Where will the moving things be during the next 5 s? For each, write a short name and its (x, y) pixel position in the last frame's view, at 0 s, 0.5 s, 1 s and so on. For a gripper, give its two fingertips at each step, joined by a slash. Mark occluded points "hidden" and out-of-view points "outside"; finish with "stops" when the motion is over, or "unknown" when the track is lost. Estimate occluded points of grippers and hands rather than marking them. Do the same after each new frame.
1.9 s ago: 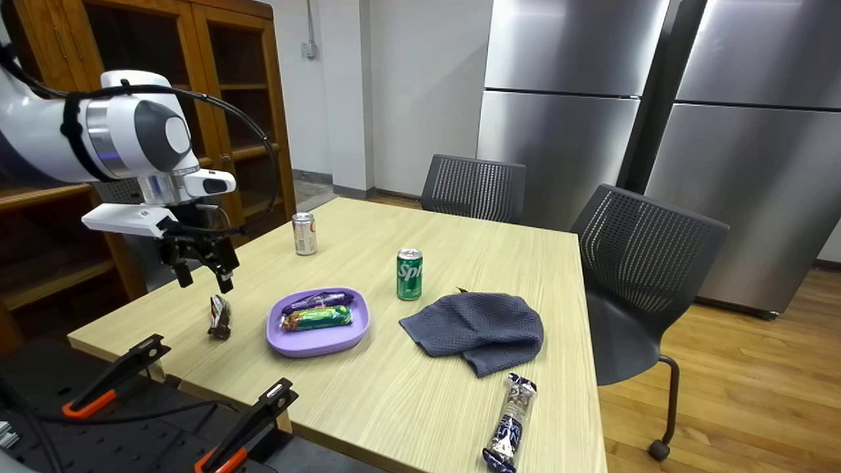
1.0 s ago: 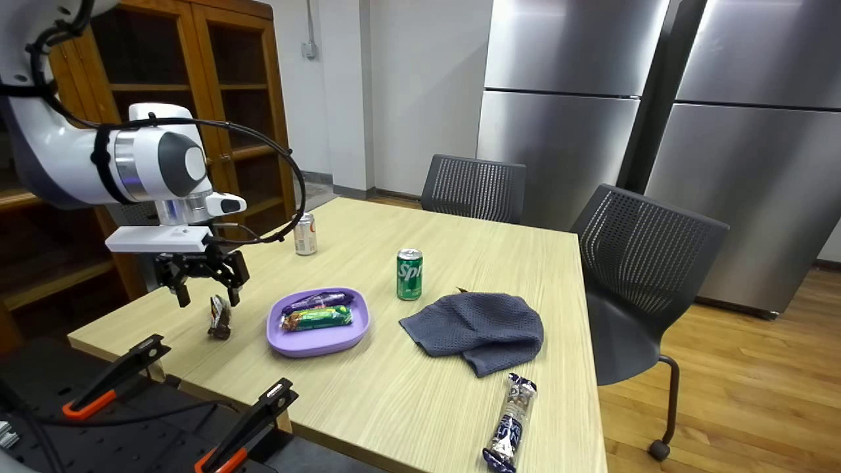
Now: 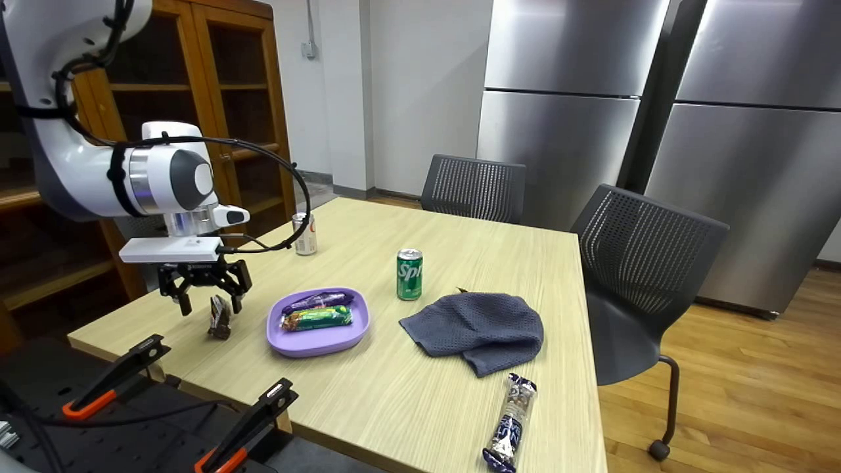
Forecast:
dark brown candy bar: (219, 317) (219, 317) (213, 317) (210, 316) (223, 303) (242, 289) (254, 292) (266, 298) (280, 311) (295, 317) (301, 319)
gripper: (236, 310)/(189, 313) (238, 312)/(191, 316) (229, 318)/(207, 320) (220, 317)/(213, 317) (234, 305)/(228, 306) (252, 289)/(246, 289) (265, 287)/(258, 287) (279, 300)/(273, 299) (292, 315)/(286, 314) (309, 323)/(304, 321) (310, 328)/(305, 325)

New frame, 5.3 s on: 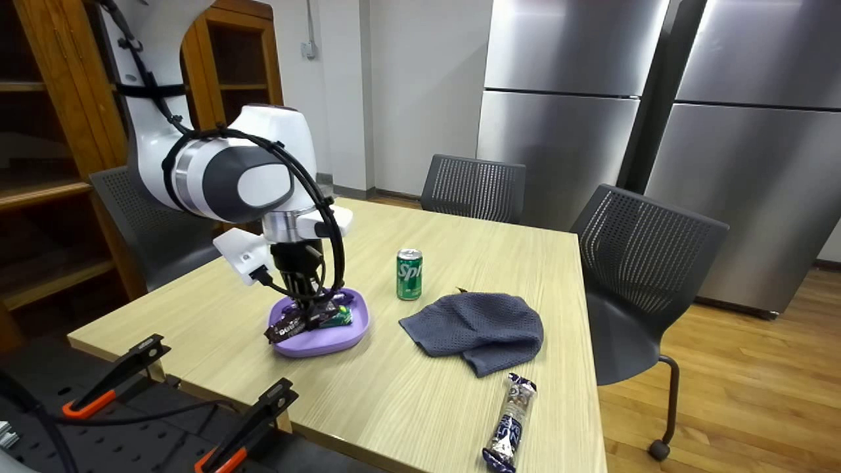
gripper: (312, 327)/(309, 324) (321, 328)/(318, 325) (320, 333)/(317, 329) (322, 333)/(319, 329) (324, 334)/(317, 325) (332, 337)/(315, 315) (334, 335)/(316, 310) (336, 332)/(319, 306) (335, 324)/(319, 297) (339, 325)/(323, 296) (348, 329)/(332, 299)

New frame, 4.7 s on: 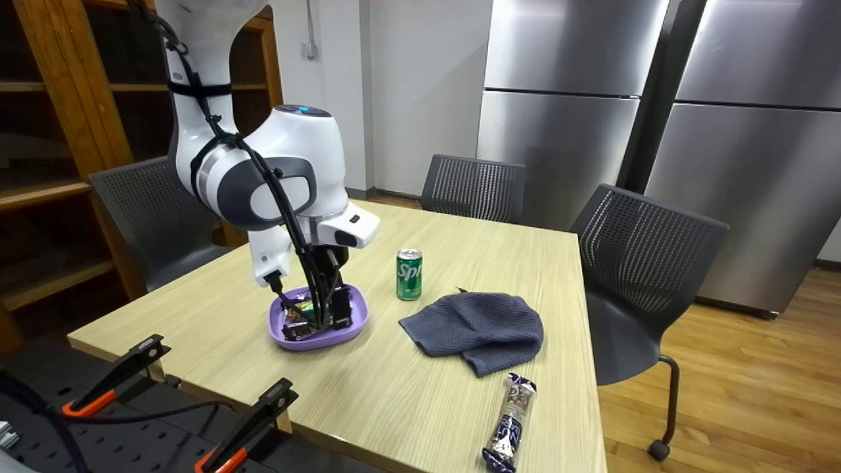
gripper: (341, 326)/(325, 297) (359, 335)/(342, 304) (381, 348)/(362, 316) (383, 351)/(365, 319) (384, 349)/(366, 318) (397, 335)/(377, 306) (418, 334)/(398, 305) (441, 341)/(422, 310) (466, 352)/(445, 320) (494, 367)/(467, 334) (511, 383)/(479, 349)

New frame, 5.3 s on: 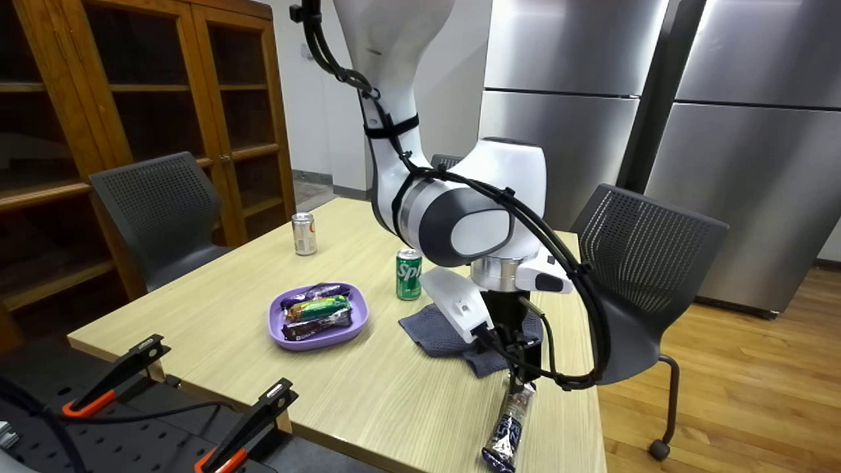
nut bar in blue and clear wrapper: (510, 423) (510, 423) (510, 423) (510, 423) (510, 423) (506, 420) (499, 412) (496, 406) (494, 400) (487, 393) (460, 378)
gripper: (517, 391)/(482, 356) (531, 409)/(490, 372) (532, 421)/(488, 383) (533, 426)/(488, 389) (532, 427)/(489, 389) (537, 432)/(494, 393) (528, 420)/(508, 401) (525, 413)/(511, 400) (521, 408)/(512, 400) (507, 398)/(507, 398) (485, 387)/(485, 387)

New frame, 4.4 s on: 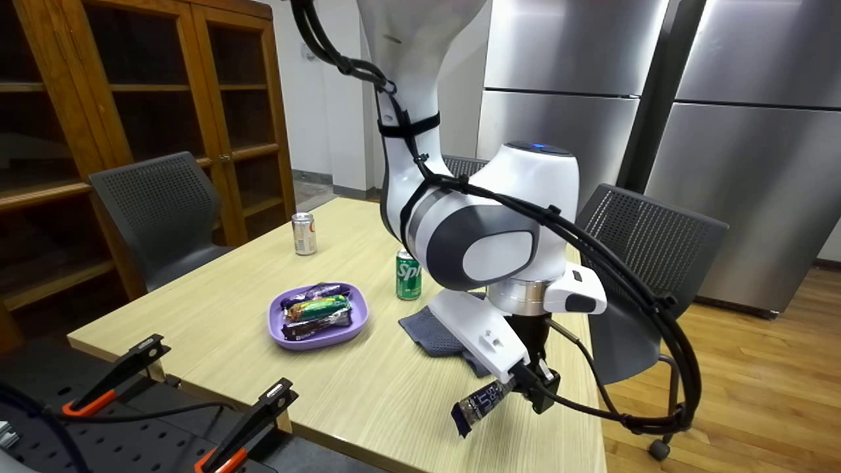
nut bar in blue and clear wrapper: (493, 395) (465, 381) (438, 367) (408, 351) (388, 335) (362, 320) (337, 307) (318, 300) (309, 297) stops
gripper: (510, 399)/(510, 399) (491, 390)/(491, 390) (459, 370)/(459, 370) (431, 353)/(431, 353) (410, 337)/(410, 337) (385, 323)/(385, 323) (360, 309)/(360, 309) (341, 303)/(341, 303) (331, 301)/(331, 301) stops

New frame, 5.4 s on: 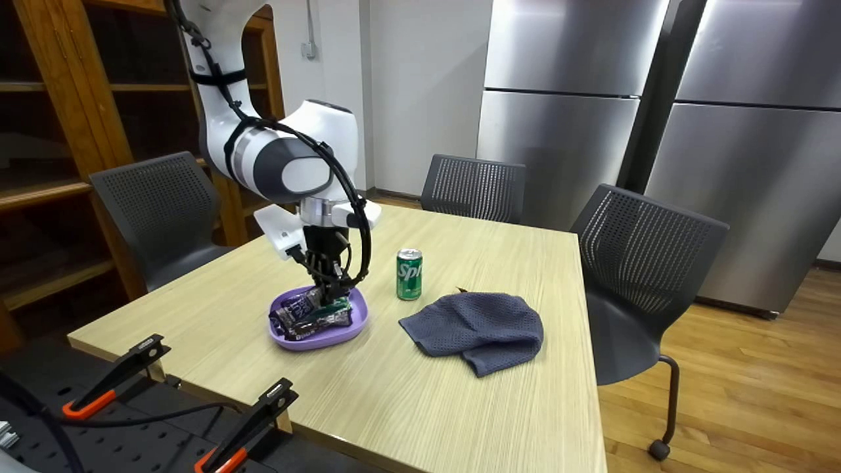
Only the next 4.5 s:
gripper: (327, 306)/(322, 300) (335, 308)/(318, 289) (338, 308)/(317, 285) (349, 309)/(327, 285) (369, 312)/(347, 287) (389, 316)/(367, 290) (408, 316)/(386, 290) (422, 320)/(400, 293) stops

